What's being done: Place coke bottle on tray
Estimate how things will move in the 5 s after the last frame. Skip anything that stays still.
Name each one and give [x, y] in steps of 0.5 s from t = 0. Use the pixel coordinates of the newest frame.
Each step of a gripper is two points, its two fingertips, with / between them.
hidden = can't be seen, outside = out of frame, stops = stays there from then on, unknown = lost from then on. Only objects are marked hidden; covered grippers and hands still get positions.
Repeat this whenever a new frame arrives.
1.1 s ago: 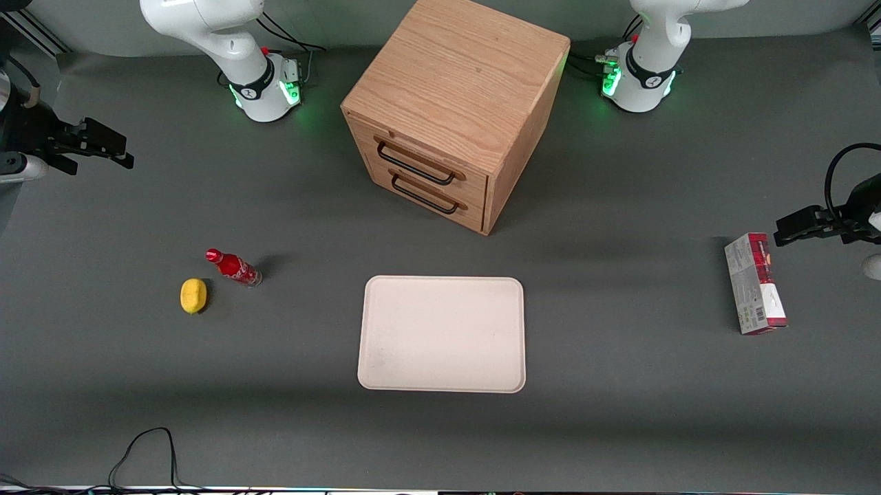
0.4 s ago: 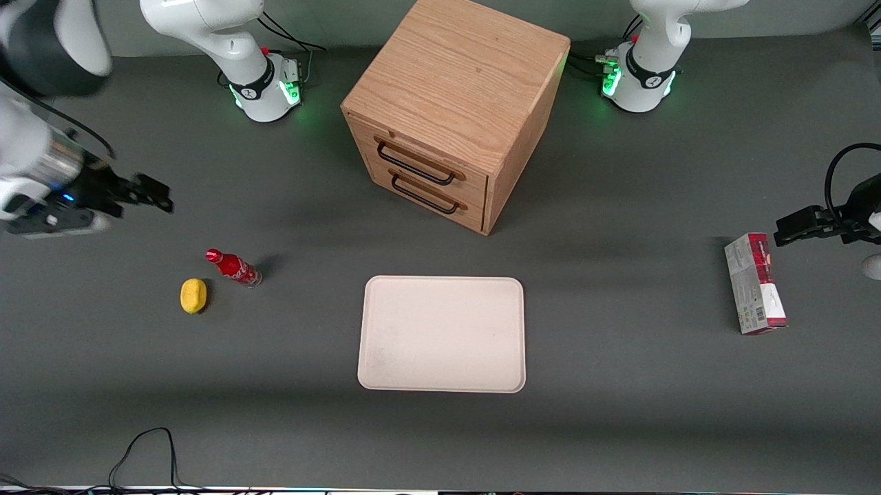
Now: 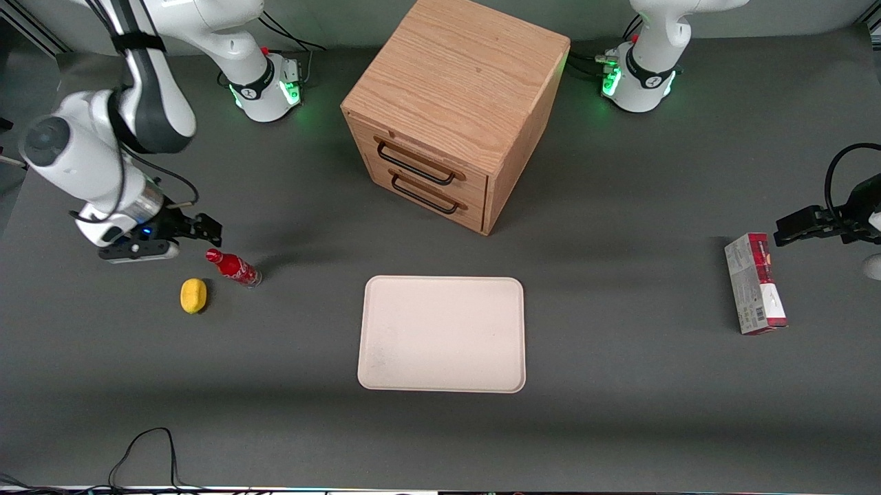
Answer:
red coke bottle: [235, 268] [235, 268] [235, 268] [223, 266] [212, 266] [245, 292] [306, 326] [366, 360] [375, 360] stops
gripper: [179, 248]/[219, 244] [196, 261]/[234, 257] [209, 263]/[227, 262] [201, 262]/[216, 261] [171, 249]/[190, 245] [239, 289]/[259, 285] [330, 339]/[347, 335] [349, 359]/[365, 354] [361, 356]/[378, 351] [345, 364]/[387, 352] [276, 330]/[324, 324]

